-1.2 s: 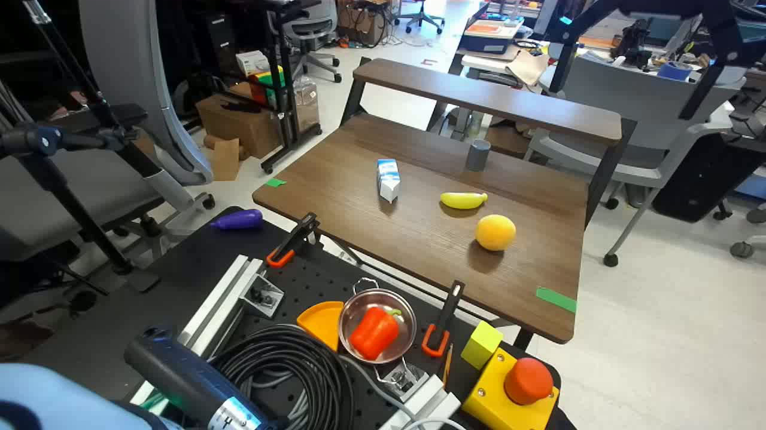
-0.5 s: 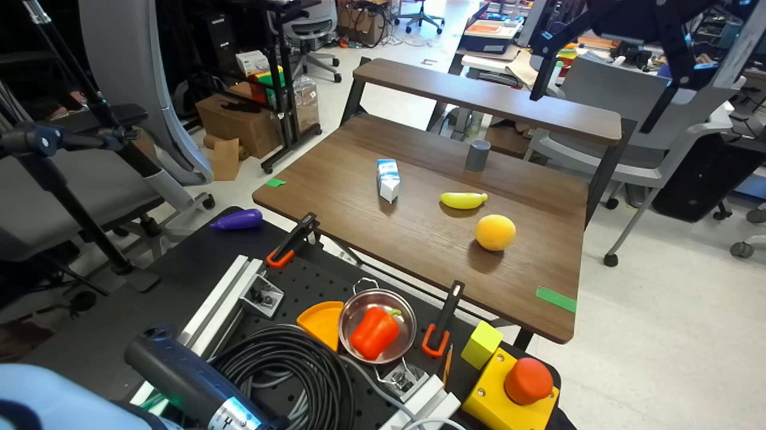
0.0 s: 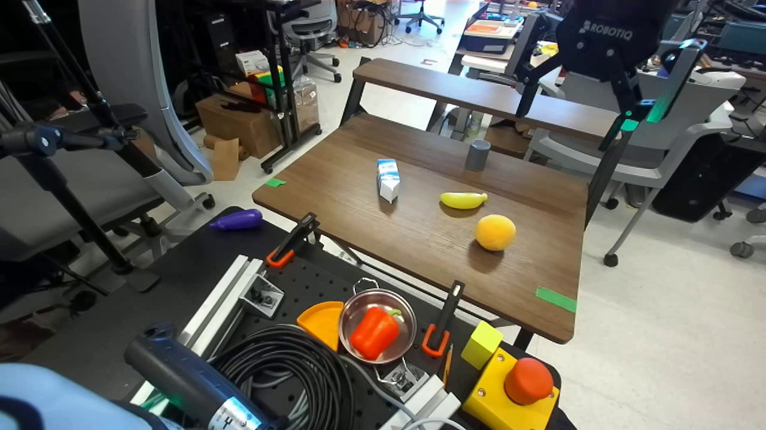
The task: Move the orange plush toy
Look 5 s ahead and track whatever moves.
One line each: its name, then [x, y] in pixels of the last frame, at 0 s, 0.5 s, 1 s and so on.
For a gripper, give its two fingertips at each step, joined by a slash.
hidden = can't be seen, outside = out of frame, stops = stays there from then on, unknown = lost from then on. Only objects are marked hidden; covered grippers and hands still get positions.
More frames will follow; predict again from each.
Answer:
orange plush ball: [496, 233] [496, 233] [496, 233] [496, 233] [496, 233] [493, 231] [490, 225] [491, 206] [479, 161] [453, 123] [439, 133]
gripper: [602, 147]/[526, 119] [558, 157]/[498, 133] [534, 180]/[484, 156] [527, 201]/[481, 177] [515, 224]/[474, 198] [507, 244]/[472, 218] [494, 243]/[478, 231] [499, 228]/[490, 222] [488, 172]/[478, 167] [460, 131]/[451, 127] [446, 149]/[437, 146]

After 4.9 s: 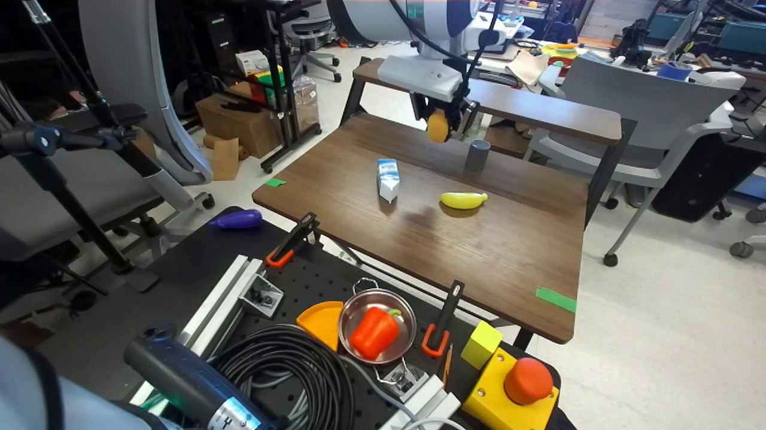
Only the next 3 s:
orange plush ball: [439, 125] [437, 155] [439, 162] [442, 167] stops
gripper: [447, 141]/[439, 138] [444, 167]/[436, 165] [445, 179]/[437, 176] [454, 180]/[433, 173] [464, 172]/[430, 162] [473, 156]/[433, 145] [503, 154]/[454, 144]

